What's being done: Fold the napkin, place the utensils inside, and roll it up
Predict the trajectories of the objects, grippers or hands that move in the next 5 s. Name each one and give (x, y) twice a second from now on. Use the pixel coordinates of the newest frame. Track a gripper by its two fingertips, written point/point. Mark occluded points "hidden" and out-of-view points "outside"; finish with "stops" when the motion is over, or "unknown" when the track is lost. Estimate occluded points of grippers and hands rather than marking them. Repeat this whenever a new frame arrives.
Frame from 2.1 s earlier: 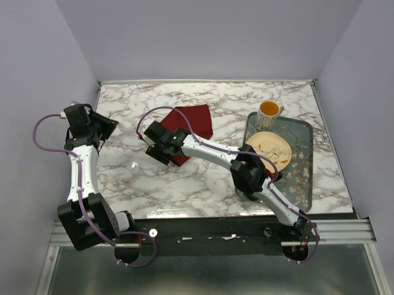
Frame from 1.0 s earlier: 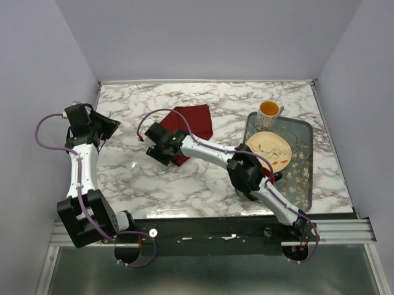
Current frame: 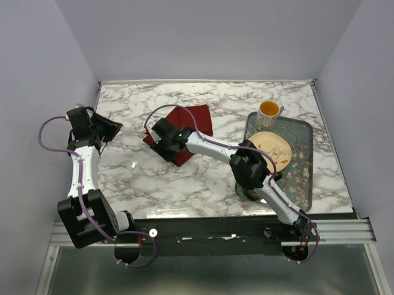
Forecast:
dark red napkin: (182, 132) (182, 132) (182, 133) (183, 139) (184, 142) (184, 143) (185, 143) (185, 143) (185, 143) (185, 143) (188, 143)
robot's left gripper: (119, 128)/(121, 124) (132, 146)/(136, 138) (144, 155)/(150, 145) (150, 155)/(154, 145) (151, 160)/(153, 156) (156, 162)/(161, 153) (161, 157)/(167, 147) (158, 161)/(165, 150) (159, 159)/(166, 149) (158, 162)/(164, 153) (163, 156)/(164, 154)
robot's right gripper: (166, 158)/(172, 151) (169, 155)/(170, 152) (169, 155)/(169, 155) (170, 160)/(170, 160) (171, 162)/(172, 162) stops

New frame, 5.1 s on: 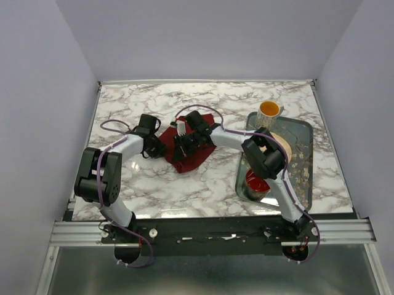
dark red napkin: (189, 143) (195, 147) (196, 151) (196, 151) (196, 151) (194, 150) (190, 151) stops
robot's left gripper: (164, 154)/(165, 154) (168, 154)/(168, 154) (169, 159)/(169, 159) (168, 161)/(168, 161) (168, 161)/(168, 161) (165, 163)/(167, 160) (148, 150)/(158, 141) (145, 159)/(152, 154) (156, 158)/(166, 156) (151, 167)/(160, 160) (153, 170)/(158, 163)
robot's right gripper: (173, 162)/(173, 162) (174, 161)/(178, 158) (169, 169)/(179, 160) (172, 176)/(181, 167) (175, 173)/(180, 168) (177, 171)/(177, 171) (177, 173)/(177, 173) (179, 176)/(179, 176) stops

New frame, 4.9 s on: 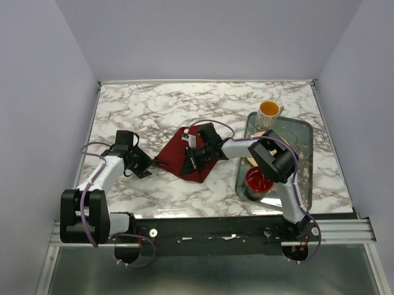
dark red napkin: (189, 154) (189, 154) (190, 154) (191, 152) (191, 149) (190, 149) (190, 149) (191, 149) (192, 149) stops
robot's left gripper: (152, 172)/(157, 166) (156, 166)/(159, 162) (164, 158)/(164, 158) (165, 158)/(165, 158) (166, 157)/(166, 157) (162, 156)/(166, 154) (167, 156)/(167, 156) (174, 163)/(174, 163) (175, 162)/(175, 162) (175, 160)/(175, 160) (173, 158)/(173, 158)

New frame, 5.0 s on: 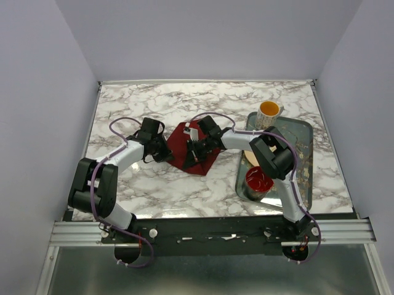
robot's right gripper: (184, 169)/(184, 169) (184, 169)/(184, 169) (183, 165)/(189, 163) (194, 155)/(202, 150) (191, 171)/(191, 171) (192, 166)/(192, 166) (189, 161)/(190, 161) (197, 165)/(197, 165) (199, 160)/(199, 160) (200, 163)/(200, 163) (203, 160)/(203, 160)

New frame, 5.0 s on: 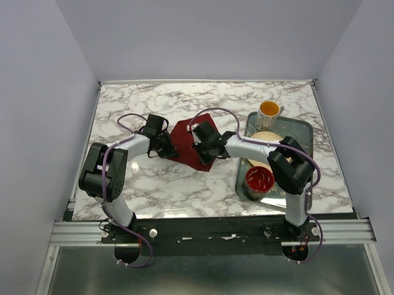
dark red napkin: (195, 142) (196, 142) (196, 142) (196, 142) (196, 142) (196, 142) (196, 142) (197, 144) (198, 150) (201, 156) (201, 156)
robot's left gripper: (177, 155)/(177, 155) (177, 155)/(177, 155) (177, 155)/(177, 155) (177, 155)/(177, 155) (177, 155)/(177, 155) (177, 155)/(177, 155) (177, 155)/(177, 155) (171, 153)/(171, 153) (158, 149)/(161, 146) (166, 161)/(173, 157) (167, 165)/(177, 159)
robot's right gripper: (203, 160)/(203, 160) (187, 164)/(196, 156) (183, 166)/(191, 156) (184, 165)/(190, 155) (183, 164)/(187, 159) (185, 164)/(189, 159) (185, 161)/(186, 159) (183, 162)/(184, 161) (183, 165)/(184, 164) (187, 169)/(187, 169) (187, 169)/(188, 169)

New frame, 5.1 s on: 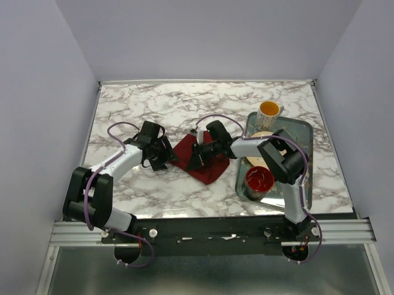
dark red napkin: (201, 156) (198, 154) (187, 153) (189, 157) (190, 157) (190, 157) (191, 157) stops
robot's left gripper: (167, 167)/(178, 160) (164, 171)/(174, 161) (155, 166)/(158, 161) (171, 149)/(171, 149) (173, 153)/(173, 153) (171, 152)/(171, 152) (159, 153)/(166, 150) (164, 176)/(174, 168) (169, 175)/(177, 166) (171, 171)/(177, 165) (176, 166)/(176, 166)
robot's right gripper: (187, 169)/(188, 169) (184, 167)/(185, 167) (175, 169)/(176, 169) (178, 171)/(178, 170) (183, 172)/(183, 171) stops

